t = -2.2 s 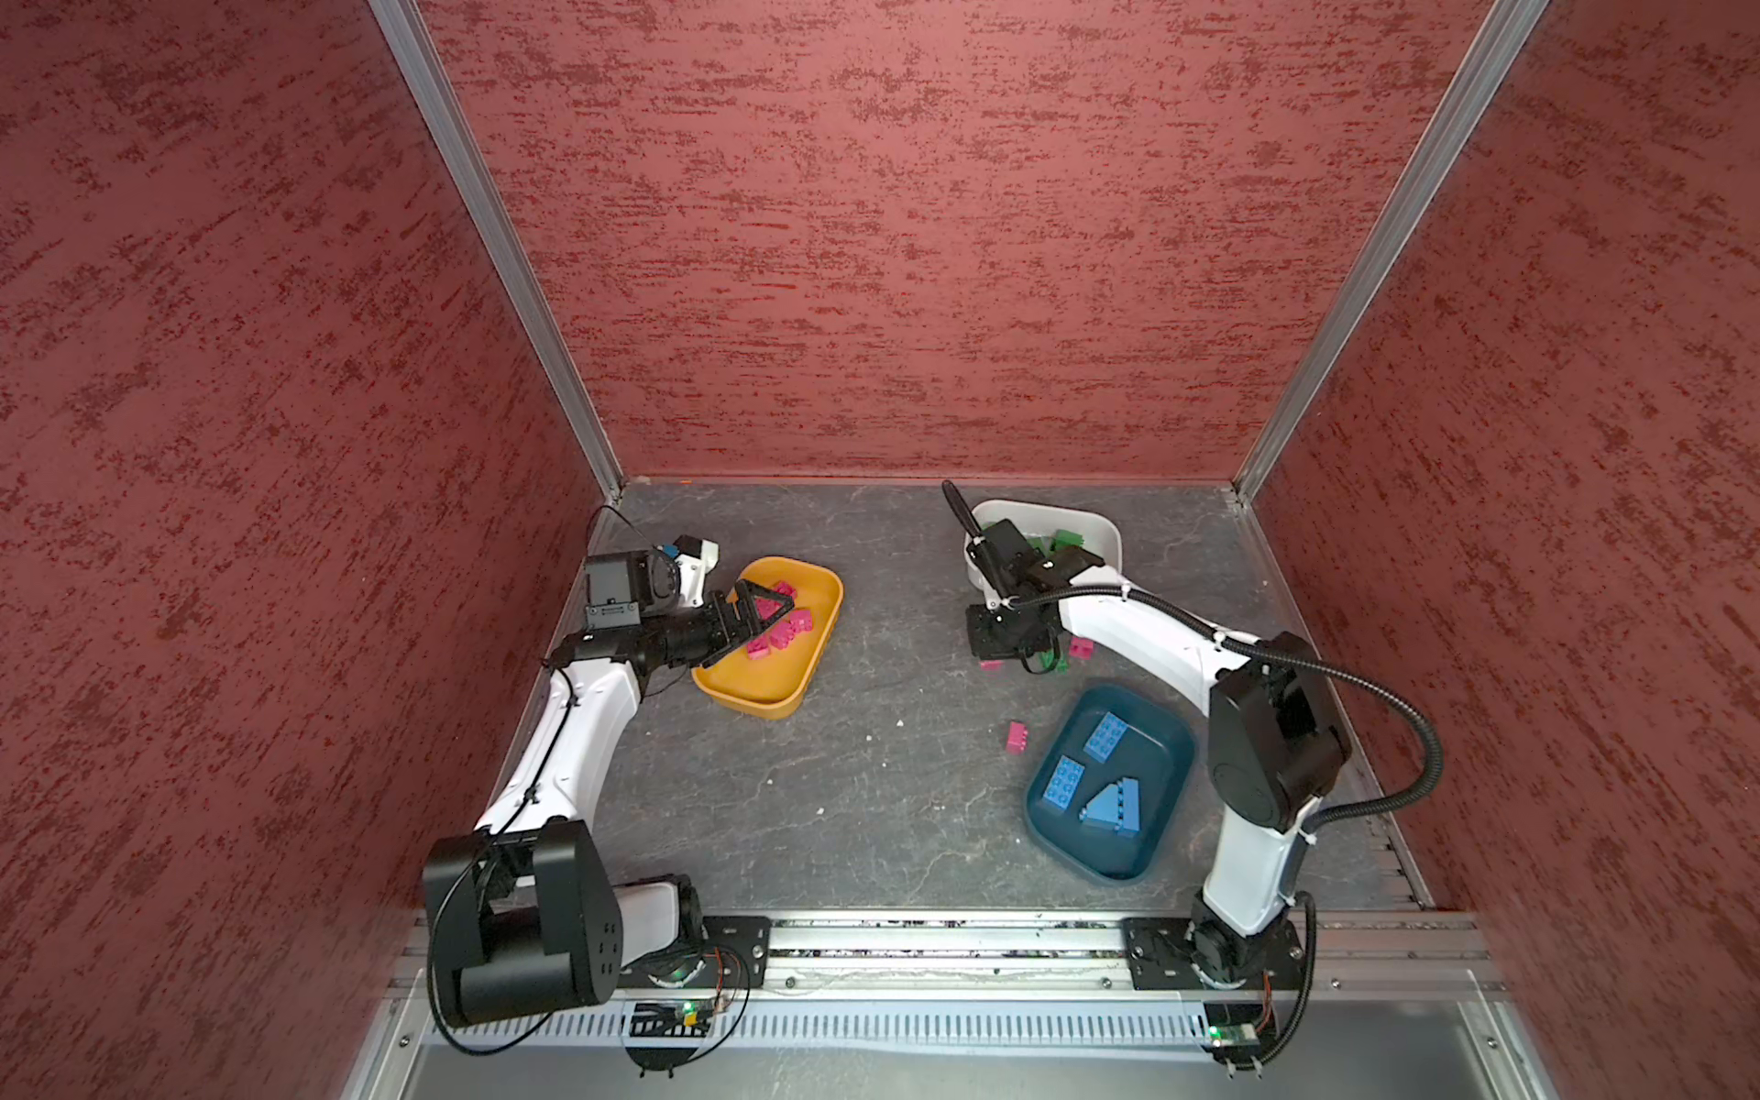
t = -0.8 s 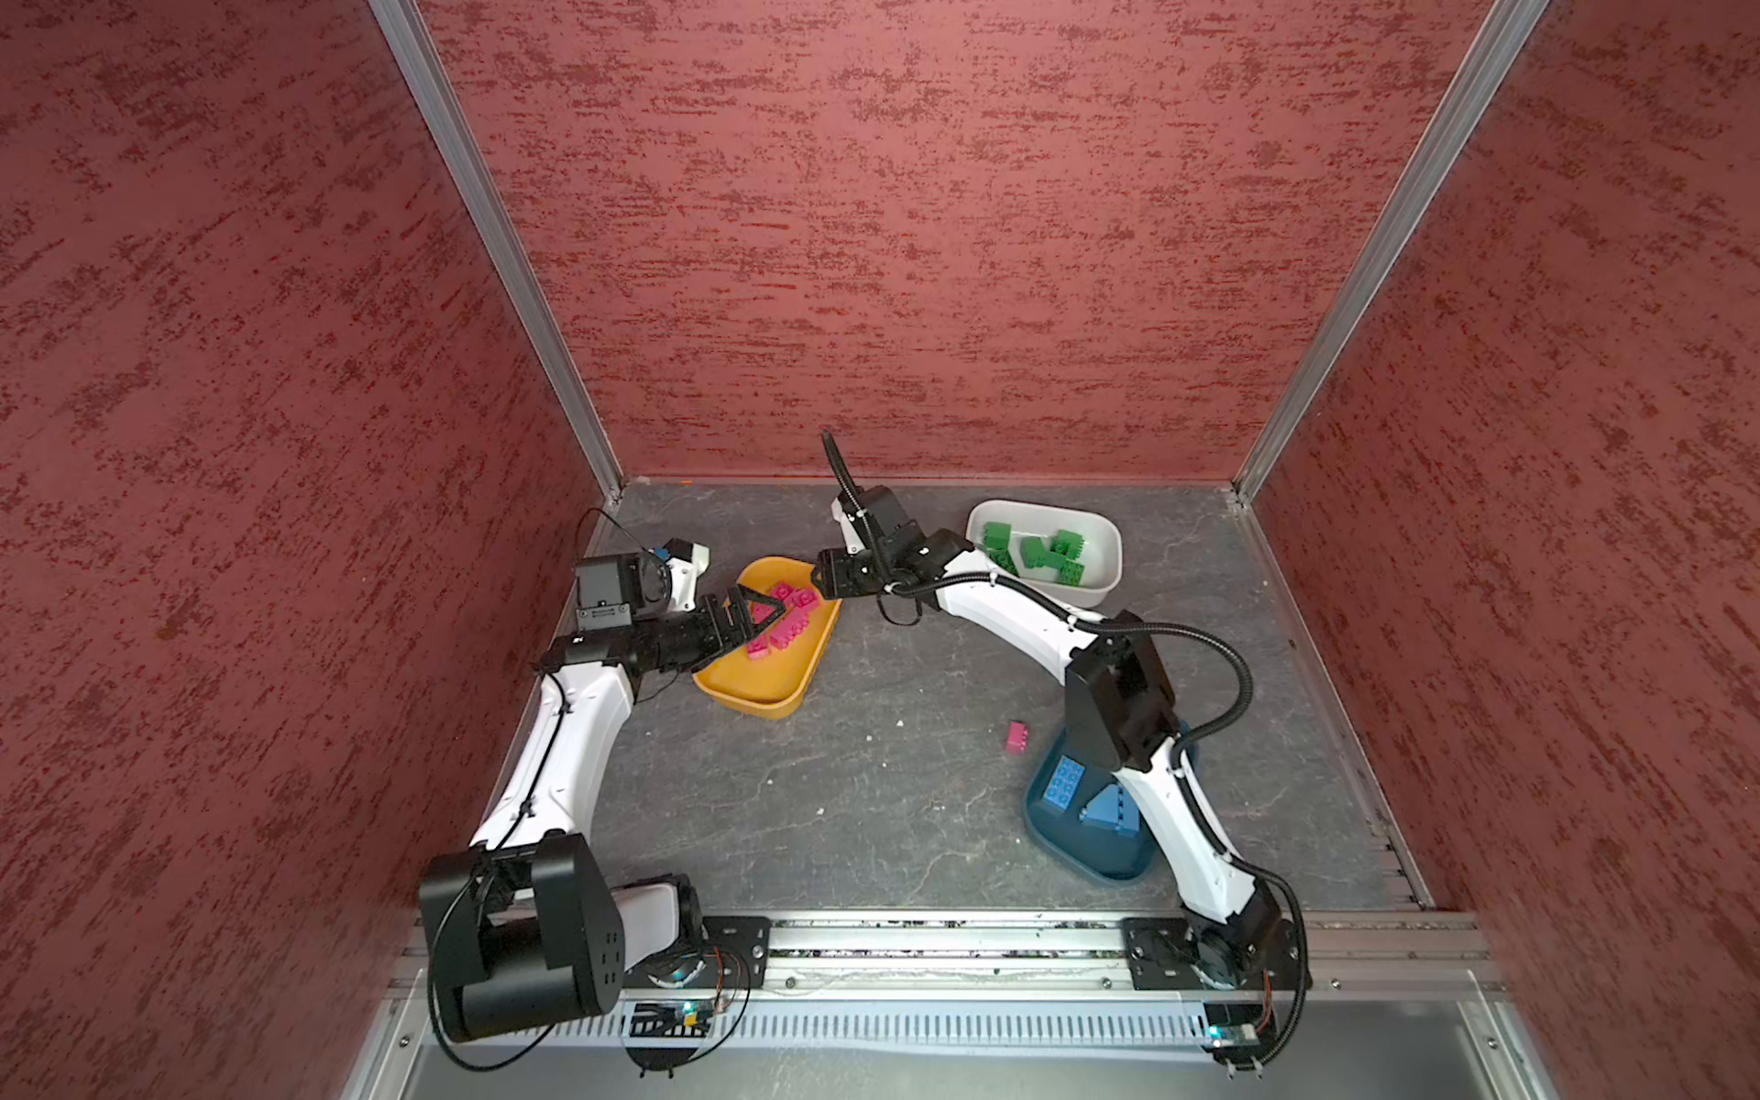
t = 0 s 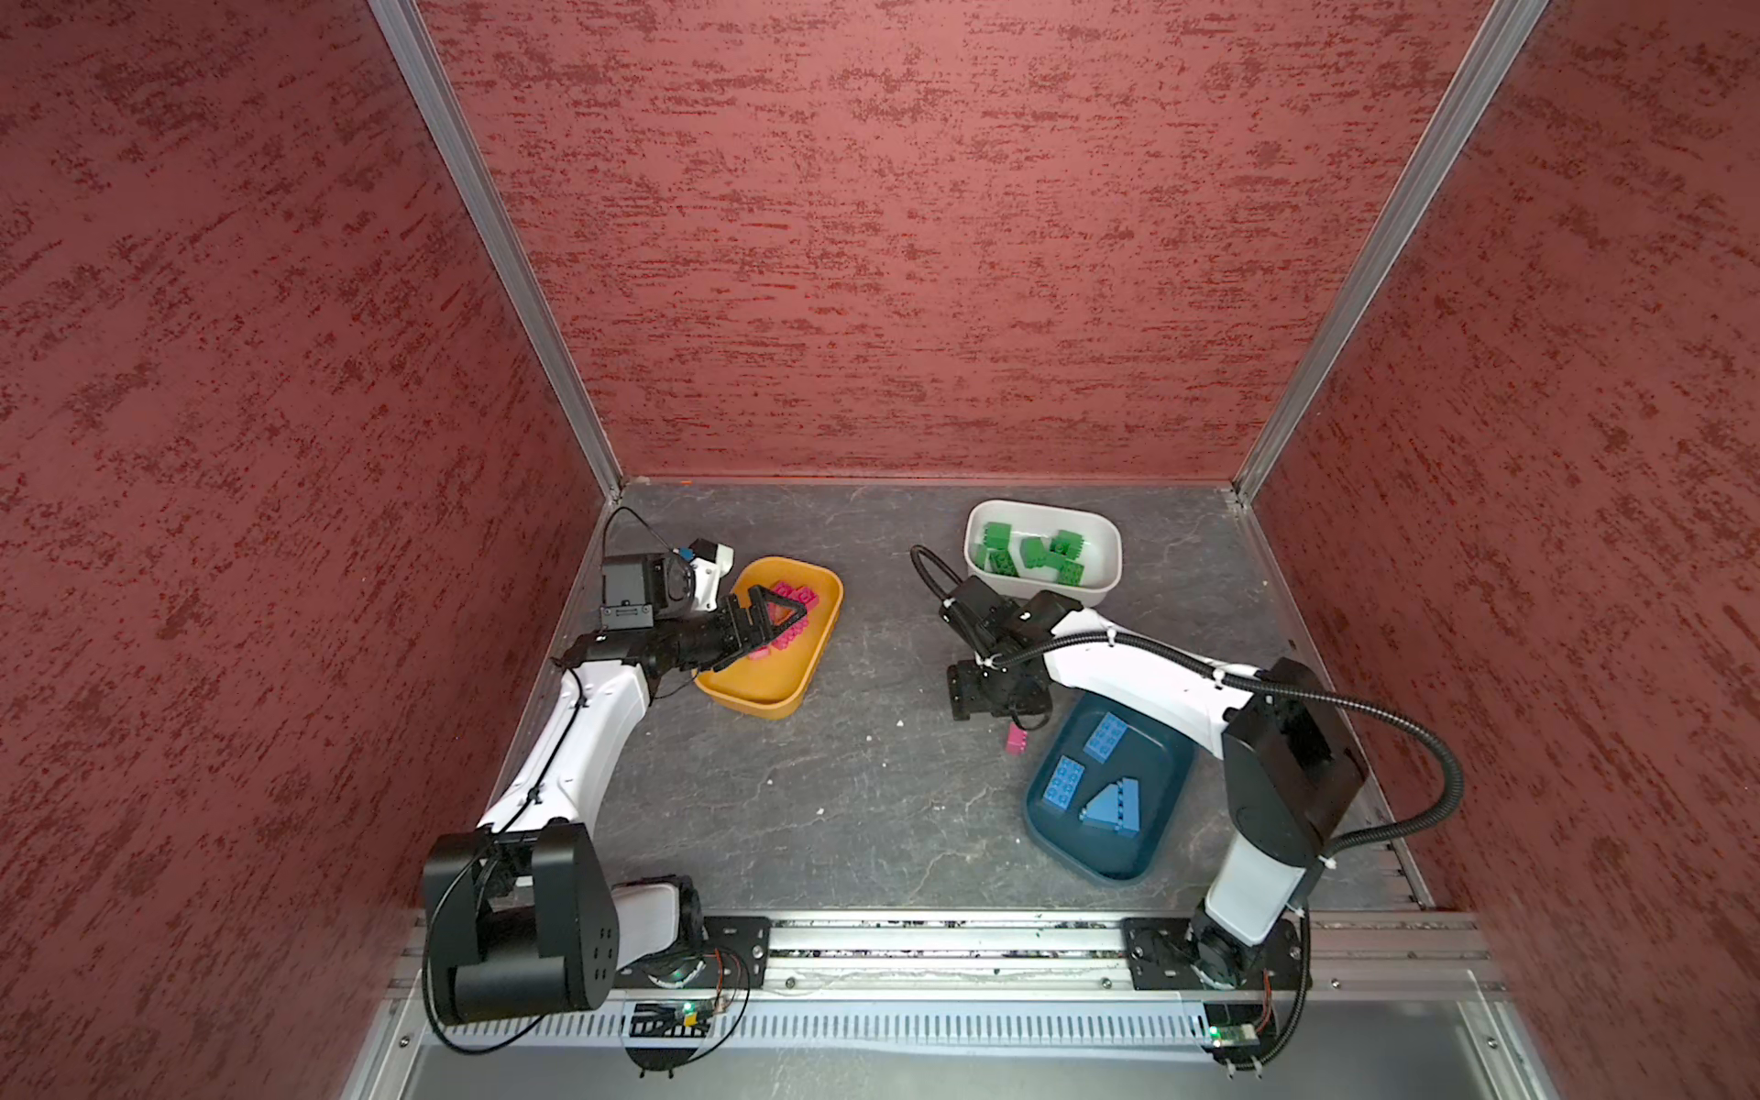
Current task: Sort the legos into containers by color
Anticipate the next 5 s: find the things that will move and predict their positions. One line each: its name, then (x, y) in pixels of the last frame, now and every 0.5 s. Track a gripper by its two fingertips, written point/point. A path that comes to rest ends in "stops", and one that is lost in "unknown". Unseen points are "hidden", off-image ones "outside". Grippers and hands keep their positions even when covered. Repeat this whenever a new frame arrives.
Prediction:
small pink lego brick: (1015, 737) (1015, 737) hidden hidden (896, 658) (806, 619) (806, 637) stops
robot's right gripper: (961, 707)/(1012, 703) (985, 728)/(1035, 732) (984, 733)/(1021, 737) (992, 734)/(1009, 735) (882, 639)/(897, 642) (797, 597)/(810, 599) (805, 591)/(837, 593) (953, 579)/(999, 585) (1028, 627)/(1074, 629) stops

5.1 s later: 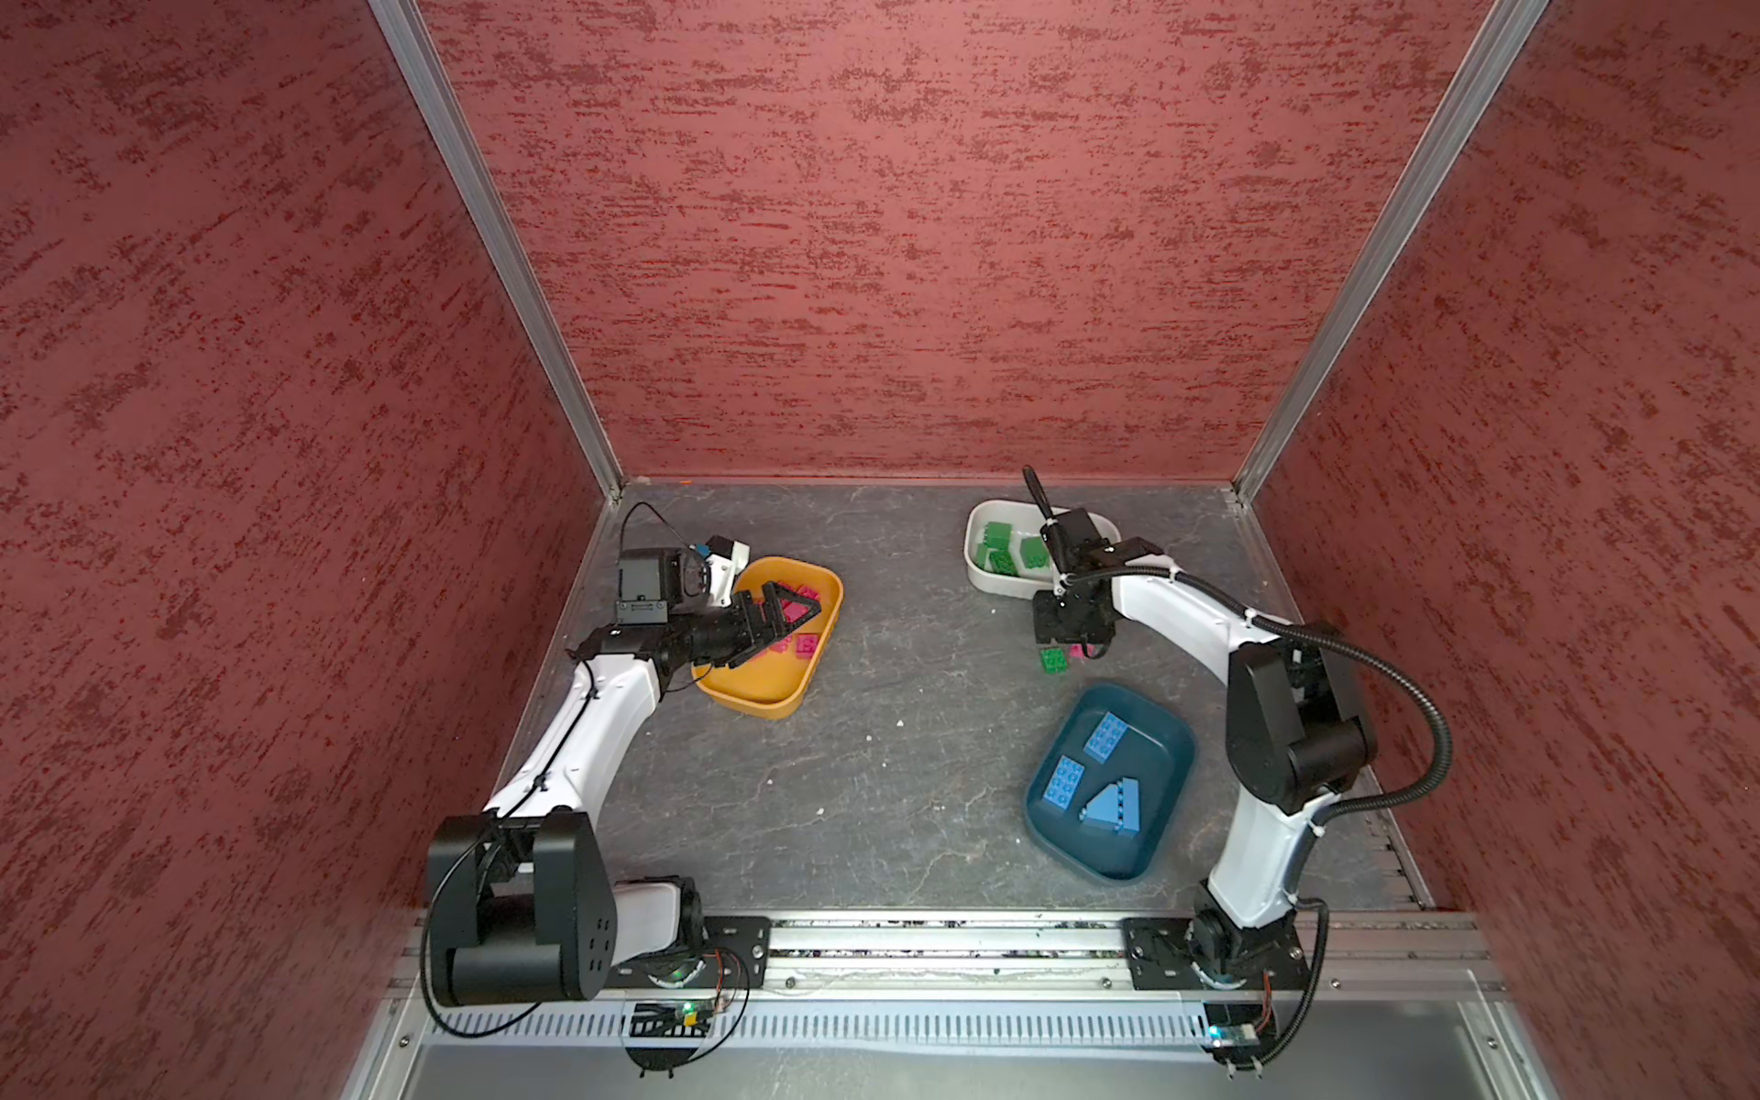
green lego brick: (1051, 660) (1051, 660) hidden (1067, 564) (1082, 564) hidden hidden hidden hidden hidden hidden
robot's right gripper: (1043, 633)/(1077, 634) (1044, 655)/(1073, 655) (1047, 661)/(1067, 660) (1045, 563)/(1065, 564) (1078, 551)/(1109, 555) (1067, 588)/(1108, 593) (1060, 632)/(1098, 636) (1062, 627)/(1095, 612) (1063, 642)/(1086, 620) (1069, 650)/(1087, 628) (1076, 650)/(1085, 641)

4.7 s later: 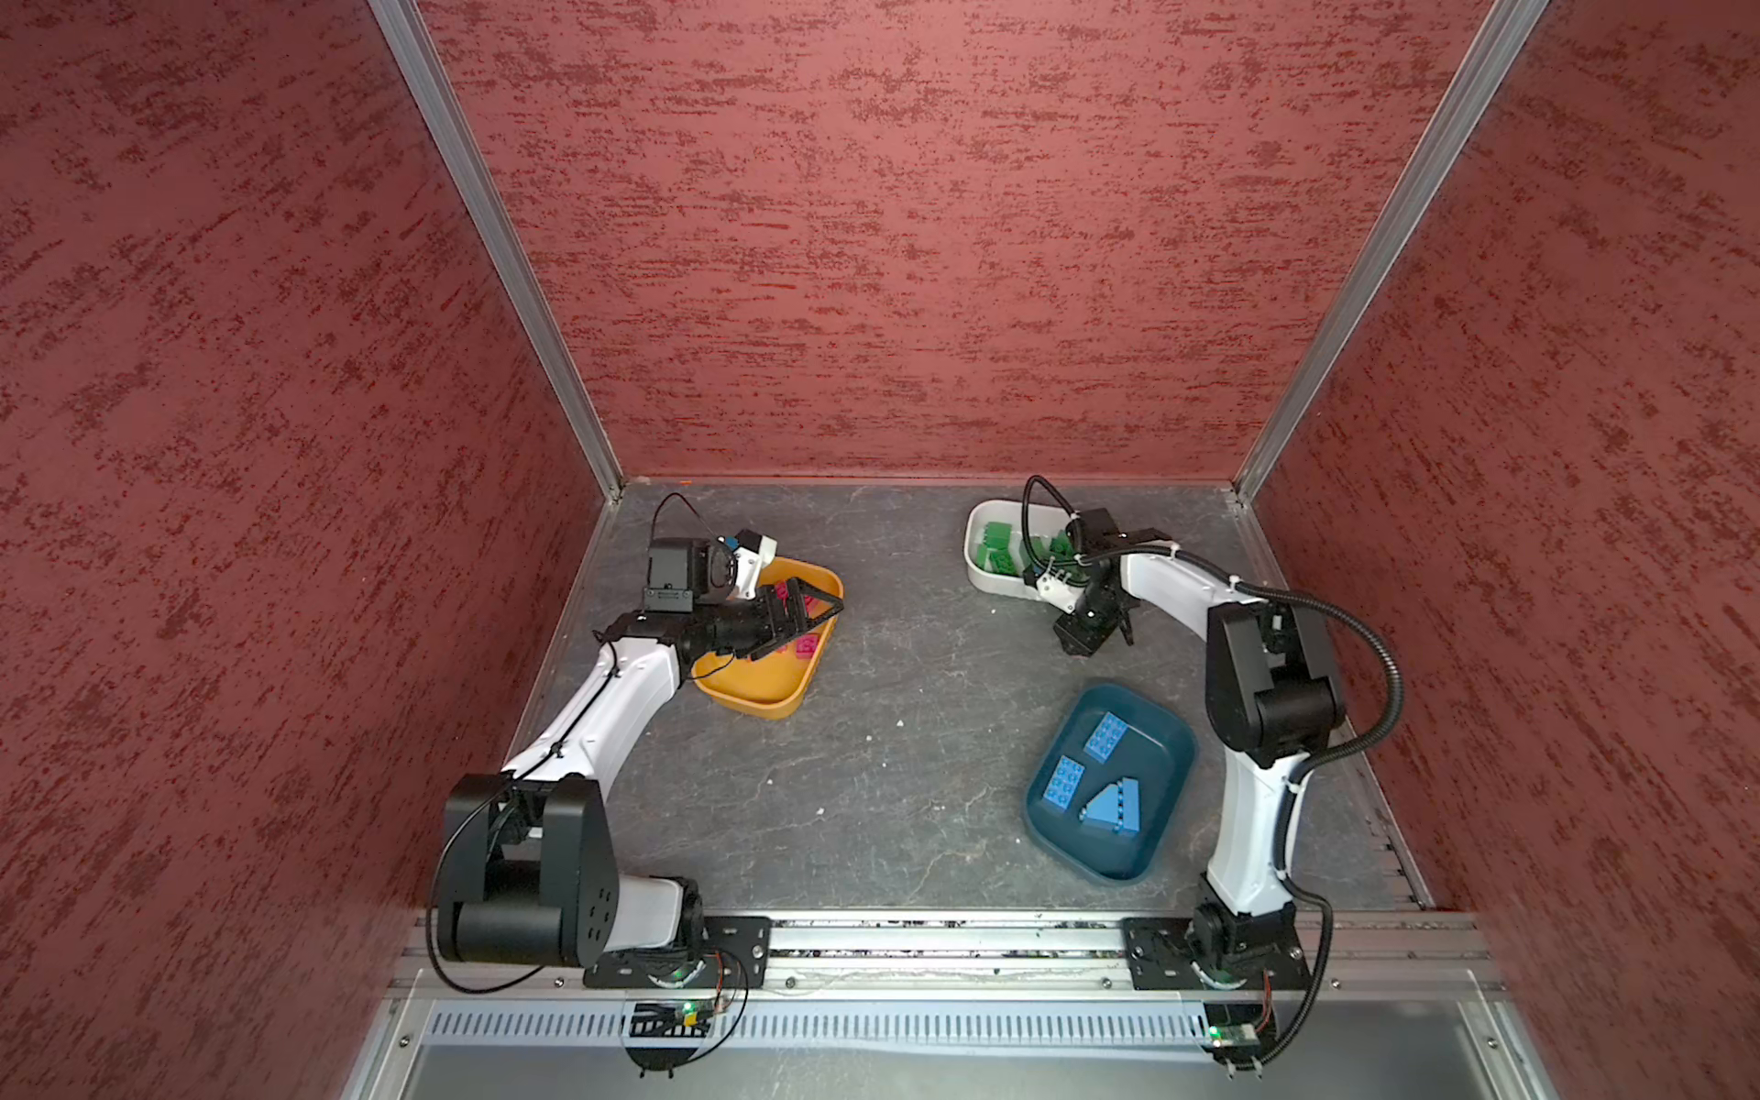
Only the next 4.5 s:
small pink lego brick: hidden (1089, 660) (1051, 634) (956, 596) (824, 624) (782, 682) stops
robot's left gripper: (805, 626)/(841, 606) (804, 628)/(841, 608) (806, 631)/(842, 610) (784, 624)/(820, 601) (739, 629)/(779, 604) (733, 630)/(774, 604) (686, 629)/(741, 603) (653, 631)/(716, 614) (678, 622)/(738, 615) (691, 610)/(750, 607)
robot's right gripper: (1072, 651)/(1086, 635) (1077, 651)/(1085, 642) (1075, 612)/(1085, 604) (966, 570)/(976, 565) (818, 612)/(827, 609) (791, 602)/(815, 598) (1011, 537)/(1058, 536) (1148, 626)/(1212, 639) (1141, 617)/(1205, 624) (1143, 614)/(1207, 621)

